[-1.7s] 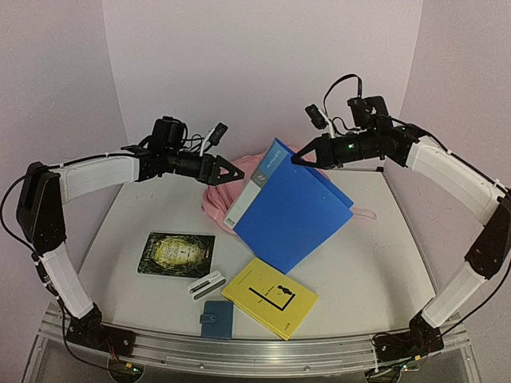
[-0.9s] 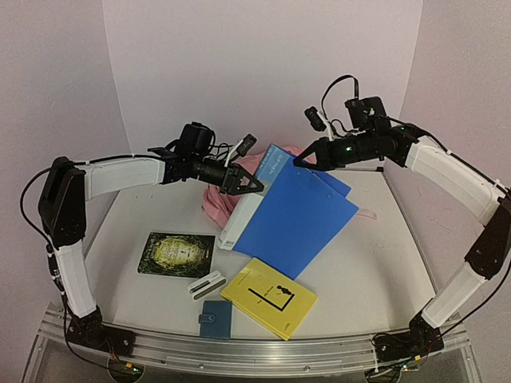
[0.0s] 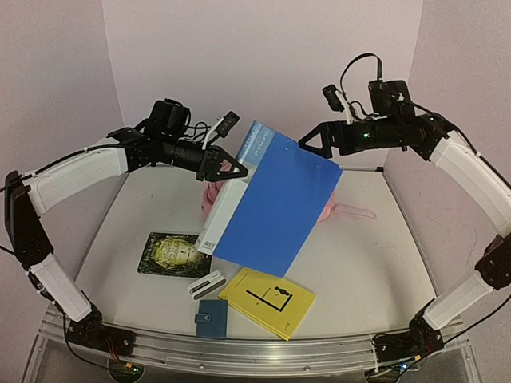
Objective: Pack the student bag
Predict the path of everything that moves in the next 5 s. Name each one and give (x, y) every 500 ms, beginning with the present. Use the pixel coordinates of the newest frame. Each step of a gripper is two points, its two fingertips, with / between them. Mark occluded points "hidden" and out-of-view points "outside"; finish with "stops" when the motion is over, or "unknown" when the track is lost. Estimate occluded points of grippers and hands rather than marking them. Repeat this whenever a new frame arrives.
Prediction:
blue clip file folder: (268, 199) (247, 227) (255, 206) (259, 176) (249, 143) (235, 147) (223, 156) (179, 164) (141, 171) (138, 175) (147, 175)
left gripper: (248, 172)/(245, 175) (225, 191)/(223, 193) (204, 173)/(203, 176) (185, 157)/(183, 163) (172, 147)/(167, 160) (168, 147)/(164, 157) (167, 155)/(165, 158) (141, 160)/(138, 163) (117, 165)/(115, 167) (116, 168)/(114, 171) (121, 169)/(120, 171)
right gripper: (299, 144)/(304, 147) (277, 180)/(286, 172) (280, 172)/(286, 169) (289, 153)/(292, 153) (298, 123)/(301, 124) (287, 128)/(290, 129) (277, 143)/(280, 143) (253, 185)/(251, 178) (232, 222)/(227, 208) (233, 222)/(228, 212) (239, 212)/(237, 208)

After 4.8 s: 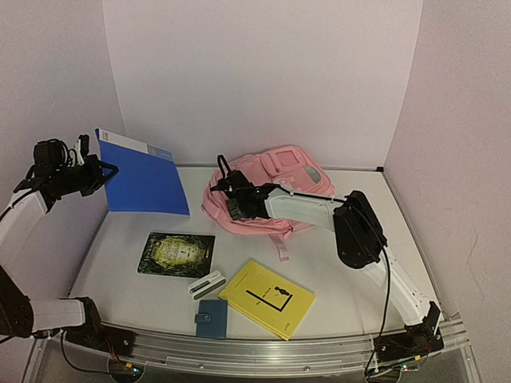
blue clip file folder: (141, 176) (156, 175) (170, 175) (186, 195) (205, 200) (224, 200) (250, 199) (271, 199) (266, 203) (280, 203) (277, 206)
pink backpack: (268, 191) (270, 196) (271, 200) (272, 200) (272, 201) (273, 201) (274, 202) (278, 204) (278, 205) (283, 206) (284, 206)
left gripper: (118, 168)/(117, 171) (126, 169)/(124, 171) (133, 169)/(132, 172) (151, 185)/(150, 187) (170, 185)/(169, 188) (187, 190)/(186, 192) (213, 192)/(212, 194) (236, 189)/(235, 191) (228, 195)/(227, 198) (245, 195)/(244, 197) (244, 201)/(243, 203)
right gripper: (234, 220)/(231, 215) (248, 201)/(246, 196) (261, 181)/(261, 177) (263, 179)/(263, 175) (263, 179)/(263, 175) (263, 180)/(263, 176) (263, 181)/(263, 177) (264, 186)/(264, 182) (267, 189)/(267, 185) stops

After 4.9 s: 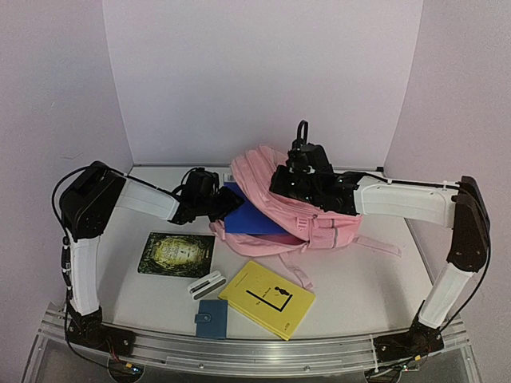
blue clip file folder: (277, 206) (276, 207) (268, 195) (278, 201) (281, 206) (274, 206) (275, 207) (287, 210) (269, 203) (265, 206) (263, 209)
left gripper: (244, 199)/(243, 202) (244, 205)/(243, 207) (240, 186)/(238, 188) (248, 196)/(246, 199) (253, 203)/(251, 206) (246, 203)/(244, 205) (246, 207)/(245, 209) (261, 215)/(259, 217) (236, 191)/(235, 193) (230, 194)/(228, 196) (224, 199)/(222, 202)
right gripper: (270, 189)/(270, 185) (271, 191)/(271, 187) (275, 188)/(275, 184) (274, 190)/(274, 186) (272, 192)/(272, 188) (270, 194)/(270, 190) (269, 194)/(269, 190) (270, 195)/(270, 191) (277, 198)/(277, 194) (279, 196)/(280, 192) (281, 193)/(281, 189)

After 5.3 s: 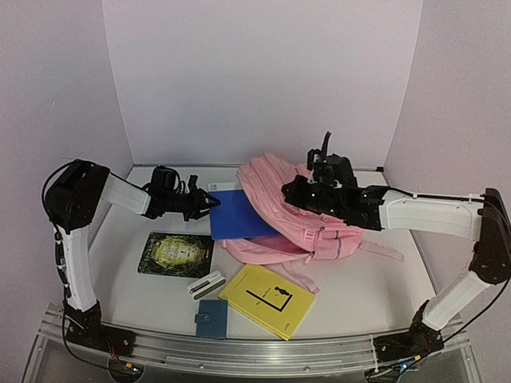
blue clip file folder: (261, 211) (261, 210) (267, 205) (280, 201) (284, 198) (279, 195) (292, 208) (299, 217) (300, 222) (302, 225) (302, 228)
left gripper: (220, 202)/(218, 205) (222, 200)/(220, 203) (229, 194)/(228, 196) (243, 189)/(241, 191) (247, 183)/(245, 186) (241, 178)/(239, 180) (256, 196)/(254, 198) (264, 204)/(260, 208) (264, 204)/(257, 210) (229, 182)/(216, 193) (222, 202)/(202, 218)
right gripper: (282, 191)/(283, 188) (295, 182)/(296, 179) (301, 177)/(303, 175) (302, 178)/(304, 175) (305, 177)/(306, 174) (307, 176)/(308, 173) (304, 177)/(306, 174) (300, 180)/(301, 177) (293, 184)/(295, 182) (281, 197)/(282, 194) (268, 210)/(274, 205)

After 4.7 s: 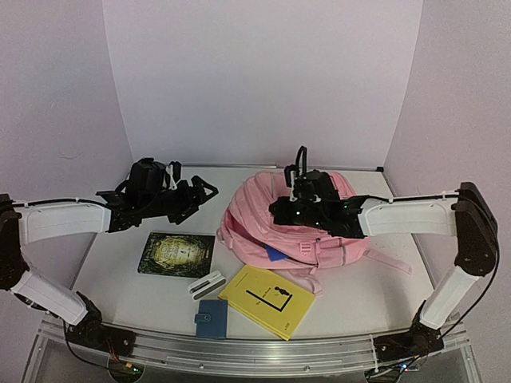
blue clip file folder: (302, 227) (302, 228) (302, 228) (302, 228) (302, 228) (302, 228) (302, 228) (304, 220) (307, 221) (308, 220) (309, 216)
pink backpack: (294, 221) (294, 223) (295, 222) (295, 222) (295, 222) (295, 222) (295, 222) (297, 215) (301, 216) stops
left gripper: (218, 191)/(201, 205) (224, 209)/(203, 227) (233, 222)/(217, 235) (238, 230)/(226, 240) (237, 231)/(227, 239) (236, 231)/(229, 238) (236, 231)/(229, 238) (242, 211)/(229, 217) (263, 240)/(248, 248) (271, 250)/(255, 266) (272, 249)/(258, 261)
right gripper: (269, 210)/(271, 206) (267, 210)/(276, 205) (293, 243)/(301, 245) (308, 265)/(316, 271) (308, 269)/(314, 273) (308, 273)/(313, 276) (304, 274)/(307, 275) (312, 256)/(313, 255) (318, 256)/(319, 254) (319, 254)/(320, 252) (321, 250)/(322, 247)

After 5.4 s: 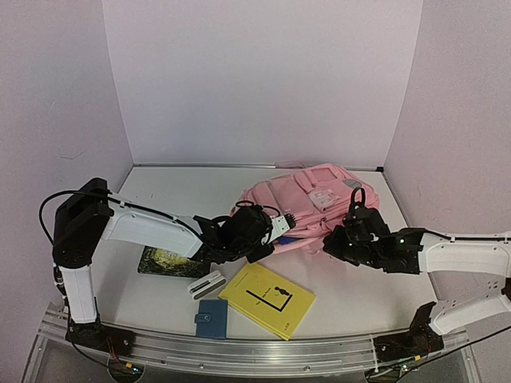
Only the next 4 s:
blue clip file folder: (310, 213) (305, 216) (301, 219) (299, 219) (298, 219) (297, 218) (295, 218) stops
pink backpack: (304, 211) (300, 212) (296, 214) (295, 215) stops
left gripper: (273, 248)/(260, 258) (271, 233)/(262, 241) (270, 219)/(264, 224) (269, 214)/(264, 219) (267, 213)/(262, 218) (265, 211)/(260, 216) (261, 215)/(256, 220) (258, 223)/(252, 229) (248, 230)/(241, 237)
right gripper: (323, 247)/(324, 243) (319, 249)/(321, 245) (316, 250)/(319, 247) (309, 254)/(313, 251) (304, 253)/(308, 250) (303, 251)/(305, 248) (294, 255)/(296, 253) (270, 259)/(272, 256) (249, 262)/(256, 257)

